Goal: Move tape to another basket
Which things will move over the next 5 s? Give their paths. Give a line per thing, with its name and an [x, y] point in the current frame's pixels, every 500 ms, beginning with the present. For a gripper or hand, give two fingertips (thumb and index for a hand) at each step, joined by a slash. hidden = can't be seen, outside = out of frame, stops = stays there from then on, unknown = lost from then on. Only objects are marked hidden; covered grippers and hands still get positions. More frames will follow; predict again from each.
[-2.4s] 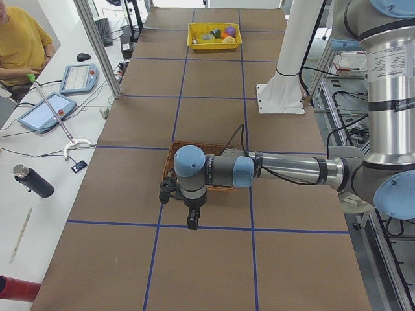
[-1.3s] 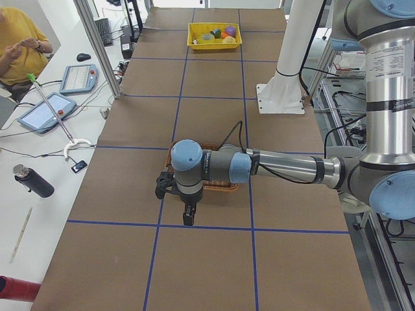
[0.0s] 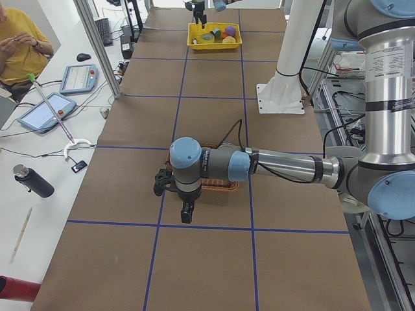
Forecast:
yellow tape roll: [207, 38] [207, 38] [207, 38] [206, 37] [200, 33] [191, 32] [182, 41] [178, 56] [174, 71] hidden hidden
robot's left gripper: [188, 220]/[194, 198] [187, 219]/[192, 197] [186, 218]/[191, 196] [186, 218]/[191, 196] [185, 217]/[191, 195] [180, 204]/[188, 183] [165, 191]/[177, 173] [152, 180]/[168, 163] [150, 150]/[166, 135] [158, 117]/[172, 103] [161, 101]/[174, 88]
robot's right gripper: [206, 31]/[200, 27] [210, 37]/[205, 33] [210, 40]/[205, 36] [205, 39]/[204, 38] [200, 32]/[198, 31] [190, 28]/[188, 27] [182, 38]/[180, 37] [180, 54]/[179, 53] [175, 68]/[174, 67] [168, 78]/[168, 77] [169, 80]/[169, 79]

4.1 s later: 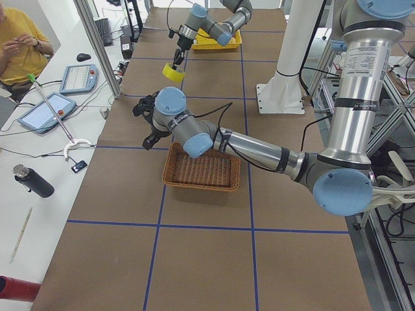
yellow tape roll: [173, 73] hidden hidden hidden [171, 84] hidden hidden [191, 84] stops
robot's left gripper: [150, 146]/[166, 131] [159, 113]/[174, 100] [160, 100]/[173, 87] [164, 93]/[174, 78] [174, 91]/[184, 76] [175, 90]/[185, 76] [176, 91]/[186, 76] [179, 89]/[189, 74] [180, 90]/[190, 75] [181, 89]/[190, 75] [184, 85]/[190, 77]
robot's right gripper: [173, 70]/[173, 68] [168, 78]/[168, 77] [169, 80]/[169, 79] [169, 80]/[169, 79] [172, 81]/[172, 80] [181, 79]/[180, 79] [186, 79]/[186, 79] stops

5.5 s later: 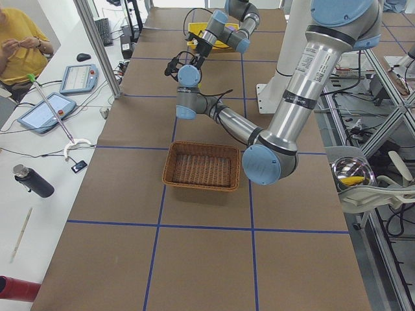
yellow tape roll: [191, 84] [191, 84] [192, 93] [192, 104] [193, 117] [188, 135] [189, 145] [190, 154] [190, 154] [189, 151] [189, 150]
human hand on the left: [14, 40]/[19, 43] [12, 39]/[17, 42] [11, 38]/[17, 41] [11, 38]/[16, 41] [13, 39]/[17, 41] [19, 43]/[25, 45] [20, 44]/[26, 47] stops
robot's left gripper: [185, 86]/[191, 78] [185, 87]/[190, 78] [185, 90]/[189, 80] [190, 104]/[193, 93] [195, 123]/[196, 112] [195, 141]/[193, 130] [195, 155]/[192, 144] [196, 161]/[194, 149] [199, 172]/[196, 153] [198, 171]/[197, 152] [179, 177]/[184, 157]
robot's right gripper: [189, 75]/[187, 74] [192, 72]/[189, 70] [178, 57]/[178, 54] [169, 36]/[170, 31] [169, 24]/[170, 19] [174, 13]/[173, 7] [182, 2]/outside outside stops

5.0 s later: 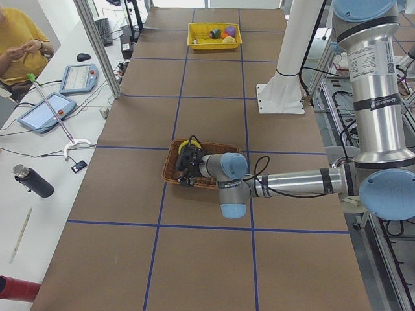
human hand on the right: [27, 43]/[22, 47] [27, 43]/[23, 47] [28, 43]/[24, 48] [28, 43]/[23, 48] [27, 42]/[22, 46] [26, 42]/[21, 45] [25, 41]/[20, 44] [25, 40]/[19, 43] [25, 40]/[19, 43] [24, 38]/[18, 41] [22, 37]/[17, 38]
robot's left gripper: [177, 177]/[183, 157] [164, 183]/[174, 165] [174, 211]/[186, 191] [192, 224]/[198, 202] [193, 219]/[199, 197] stops
robot's right gripper: outside outside [200, 2]/outside [202, 5]/outside stops

